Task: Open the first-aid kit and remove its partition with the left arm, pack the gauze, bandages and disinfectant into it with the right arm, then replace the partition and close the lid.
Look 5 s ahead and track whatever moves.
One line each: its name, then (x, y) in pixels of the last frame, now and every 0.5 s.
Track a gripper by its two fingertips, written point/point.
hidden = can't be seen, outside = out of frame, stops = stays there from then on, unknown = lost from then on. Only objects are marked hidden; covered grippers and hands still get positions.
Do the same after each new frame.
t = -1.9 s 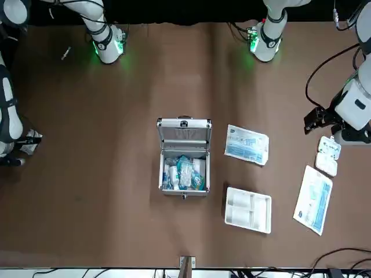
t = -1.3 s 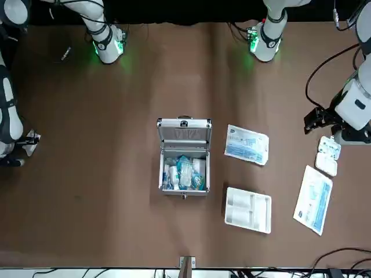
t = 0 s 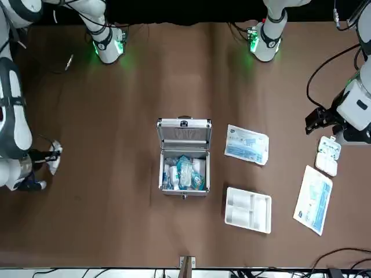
white gauze packet: (54, 158) (91, 161) (129, 168) (157, 171) (178, 171) (182, 172) (178, 173) stops
left gripper: (60, 155)/(59, 152) (97, 159)/(96, 156) (135, 166)/(135, 164) (164, 168)/(164, 165) (185, 164)/(185, 161) (188, 169)/(189, 164) (179, 176)/(180, 170) (142, 179)/(144, 173) (103, 180)/(105, 174) (72, 163)/(73, 157) (47, 141)/(49, 135)
right gripper: (307, 135)/(306, 129) (307, 135)/(306, 129) (309, 135)/(307, 129) (308, 134)/(307, 129) (308, 134)/(307, 129) (307, 134)/(306, 128) (305, 135)/(304, 129) (285, 148)/(286, 144) (255, 173)/(260, 173) (247, 189)/(254, 190) (244, 198)/(253, 199)

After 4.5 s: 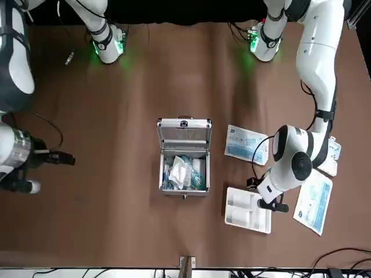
white partition tray: (248, 210) (248, 210) (248, 210) (248, 210) (248, 210) (248, 210) (248, 211) (251, 209) (252, 204) (240, 194) (226, 184)
left gripper: (74, 164)/(75, 159) (48, 142)/(49, 136) (41, 125)/(43, 119) (37, 123)/(39, 117) stops
right gripper: (248, 188)/(254, 189) (244, 198)/(253, 199) (243, 202)/(253, 202) (245, 202)/(254, 203) (247, 203)/(254, 203) (249, 203)/(253, 204) (250, 204)/(253, 204) (253, 202)/(257, 202) (255, 196)/(259, 197) (243, 185)/(246, 185) (229, 175)/(233, 174)

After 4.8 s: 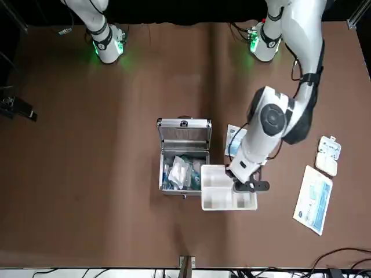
white partition tray: (229, 188) (222, 178) (216, 169) (207, 170) (197, 173) (192, 178) (190, 180) (189, 180) (188, 179) (186, 178) (185, 175)
right gripper: (232, 178)/(235, 178) (225, 169)/(228, 169) (218, 159)/(221, 159) (209, 161)/(212, 161) (200, 165)/(203, 165) (194, 170)/(198, 170) (193, 172)/(196, 172) (192, 172)/(195, 172) (191, 171)/(194, 171) (190, 171)/(193, 171) (188, 169)/(192, 169)

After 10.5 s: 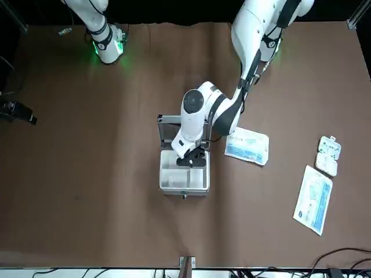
left gripper: (35, 125)/(37, 119) (35, 125)/(37, 119) (35, 125)/(37, 119) (35, 125)/(37, 119) (35, 125)/(37, 119) (35, 125)/(37, 119) (35, 125)/(37, 119) (35, 125)/(37, 119) (34, 125)/(36, 119) (30, 122)/(32, 116) (29, 114)/(31, 108)
right gripper: (187, 164)/(191, 164) (187, 166)/(191, 166) (187, 166)/(191, 166) (186, 165)/(192, 165) (184, 164)/(192, 164) (183, 164)/(192, 164) (184, 166)/(193, 166) (184, 161)/(194, 161) (188, 144)/(197, 144) (188, 121)/(197, 122) (186, 113)/(195, 114)

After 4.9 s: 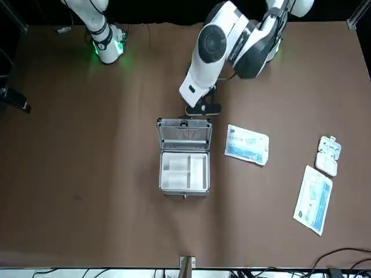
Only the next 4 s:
silver first-aid case with hinged lid: (184, 157) (184, 158) (184, 166) (184, 169) stops
right gripper: (187, 111)/(195, 112) (183, 122)/(192, 123) (186, 138)/(195, 140) (196, 140)/(204, 141) (209, 139)/(216, 141) (250, 125)/(252, 121) (280, 117)/(280, 111) (292, 118)/(292, 112) (295, 116)/(294, 110)

